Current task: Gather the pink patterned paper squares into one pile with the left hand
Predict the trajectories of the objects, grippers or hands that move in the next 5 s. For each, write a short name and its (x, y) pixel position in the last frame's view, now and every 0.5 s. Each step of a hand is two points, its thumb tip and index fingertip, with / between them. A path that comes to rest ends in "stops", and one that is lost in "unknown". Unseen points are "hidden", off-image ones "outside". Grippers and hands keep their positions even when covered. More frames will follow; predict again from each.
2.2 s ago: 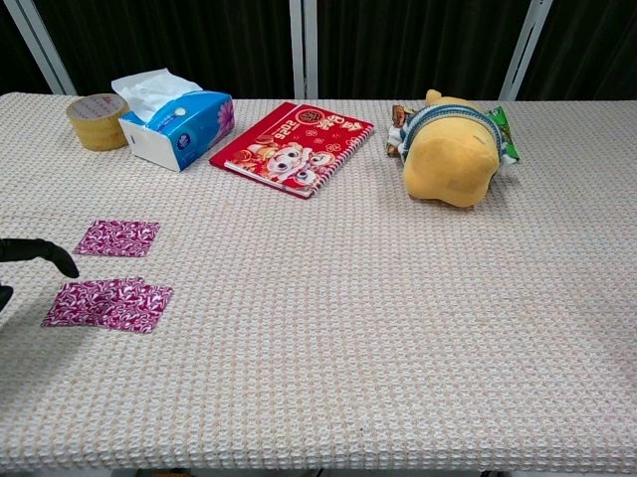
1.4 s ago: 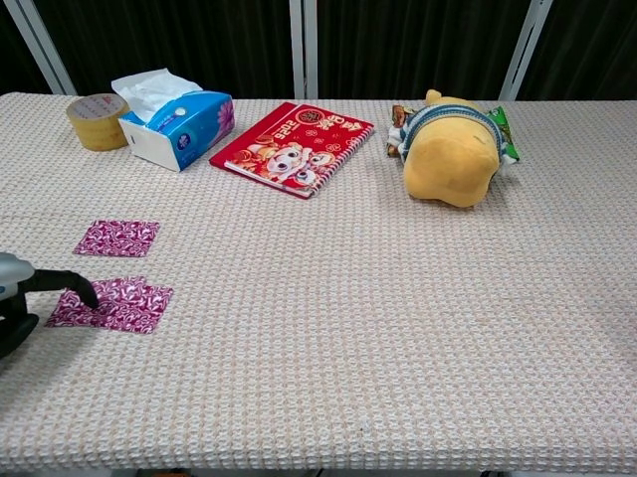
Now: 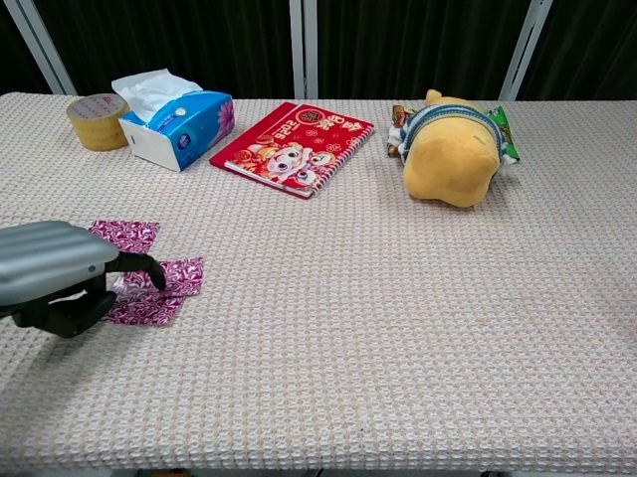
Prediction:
pink patterned paper square: (161, 278) (178, 272) (196, 266) (212, 262) (217, 260) stops
pink patterned paper square: (140, 303) (140, 301) (141, 301) (141, 302) (141, 302) (141, 302) (141, 302) (141, 302) (140, 303) (130, 272) (118, 241)
left robot hand: (112, 295)/(162, 288) (132, 285)/(178, 281) (151, 277)/(194, 274) (167, 270)/(209, 268) (154, 271)/(200, 250) (117, 301)/(165, 238) (113, 336)/(153, 266) (111, 331)/(154, 274) (107, 322)/(146, 278) (98, 292)/(131, 249) (86, 262)/(116, 221)

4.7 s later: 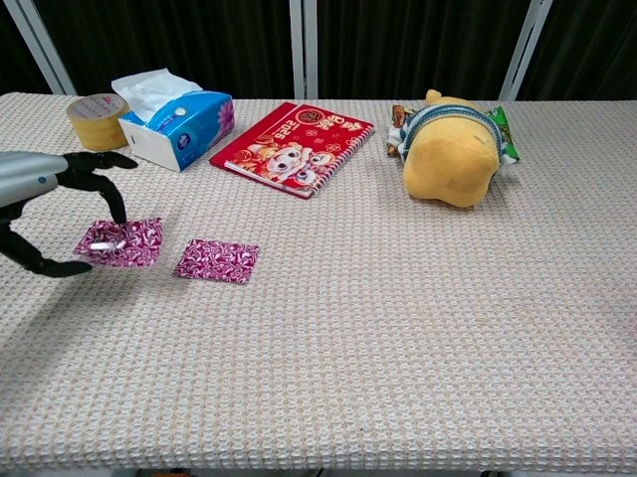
pink patterned paper square: (217, 260) (217, 260) (217, 260) (217, 260) (217, 260) (217, 260) (217, 260) (217, 260) (218, 262) (196, 248) (151, 234)
pink patterned paper square: (123, 243) (114, 240) stops
left robot hand: (91, 266)/(121, 223) (81, 258)/(112, 219) (78, 251)/(108, 215) (85, 250)/(114, 215) (84, 253)/(119, 213) (91, 247)/(136, 195) (166, 279)/(214, 226) (199, 285)/(241, 238) (203, 282)/(240, 242) (180, 267)/(212, 229) (136, 251)/(165, 214)

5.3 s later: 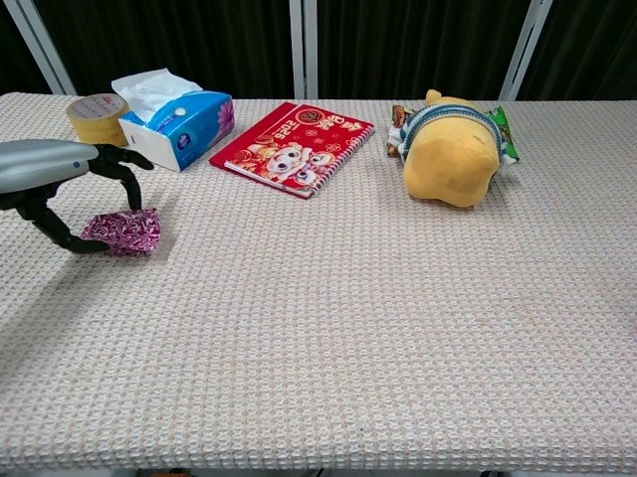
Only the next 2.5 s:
pink patterned paper square: (121, 230) (115, 229) (108, 231) (105, 232) stops
left robot hand: (108, 246)/(136, 210) (101, 244)/(129, 209) (94, 247)/(123, 211) (90, 250)/(124, 211) (85, 254)/(126, 211) (80, 243)/(128, 184)

